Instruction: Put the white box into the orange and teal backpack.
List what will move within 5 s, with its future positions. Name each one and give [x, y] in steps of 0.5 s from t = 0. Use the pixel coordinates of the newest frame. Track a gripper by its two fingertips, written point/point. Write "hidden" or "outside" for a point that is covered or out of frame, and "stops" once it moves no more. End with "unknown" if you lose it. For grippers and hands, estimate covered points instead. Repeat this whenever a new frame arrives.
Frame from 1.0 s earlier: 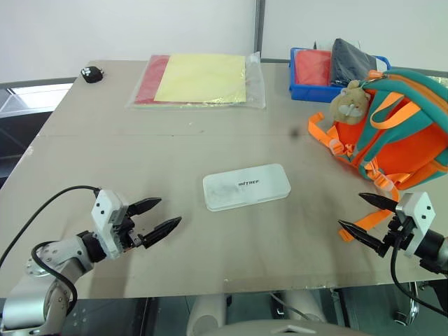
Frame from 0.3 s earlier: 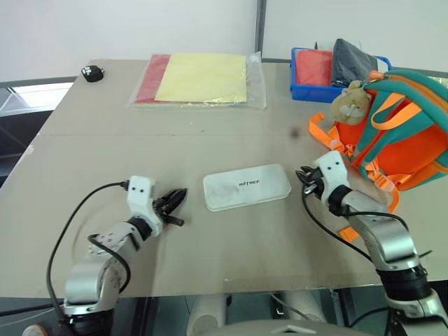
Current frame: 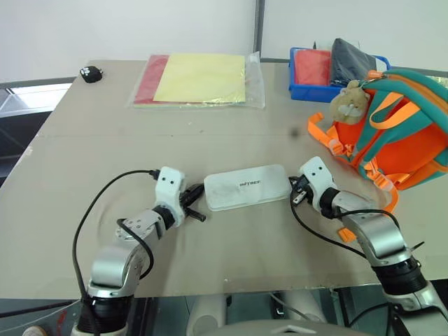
white flat box: [248, 188] [254, 200] [254, 200] [236, 195] [237, 180] [238, 167] [230, 160] [183, 128] [181, 112] [209, 124] [236, 136]
orange and teal backpack: [396, 129] [396, 129] [396, 129] [396, 129] [396, 129] [396, 129] [393, 120] [316, 130] [316, 138] [321, 140] [326, 141]
tan plush animal keychain: [349, 104] [349, 104] [349, 104] [349, 104] [349, 104] [349, 104] [346, 94] [251, 107] [258, 134] [269, 149] [281, 165]
left gripper: [202, 184]/[206, 186] [196, 184]/[209, 188] [209, 198]/[214, 200] [226, 198]/[232, 194] [226, 184]/[232, 180] [228, 171]/[233, 167] [222, 167]/[226, 162] [179, 140]/[182, 133] [176, 129]/[181, 123] [198, 136]/[203, 136] [221, 144]/[225, 150]
right gripper: [290, 177]/[288, 179] [298, 193]/[298, 196] [302, 185]/[300, 188] [281, 186]/[280, 190] [330, 152]/[308, 165] [386, 136]/[357, 139] [364, 114]/[356, 116] [277, 107]/[269, 108] [286, 152]/[279, 155] [296, 147]/[288, 149] [306, 142]/[298, 143]

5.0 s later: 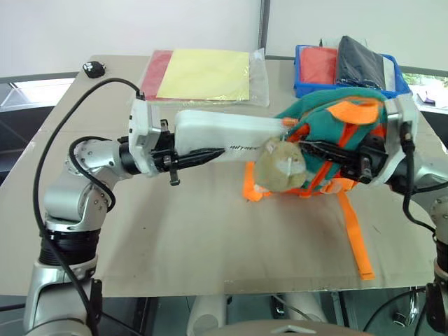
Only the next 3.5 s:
orange and teal backpack: [326, 141] [322, 138] [317, 138] [312, 138] [309, 132] [307, 122] [312, 132] [315, 148]
tan plush animal keychain: [281, 165] [276, 162] [265, 155] [253, 149] [254, 137] [225, 139] [232, 160] [237, 176]
left gripper: [221, 144]/[225, 150] [226, 149]/[232, 155] [232, 152]/[241, 158] [238, 156]/[249, 161] [252, 143]/[257, 143] [225, 144]/[228, 144] [216, 163]/[226, 170] [195, 178]/[214, 194]
right gripper: [306, 142]/[298, 143] [304, 140]/[296, 141] [298, 142]/[291, 144] [293, 145]/[286, 146] [307, 131]/[301, 133] [337, 104]/[333, 107] [355, 130]/[344, 142] [372, 164]/[349, 189]

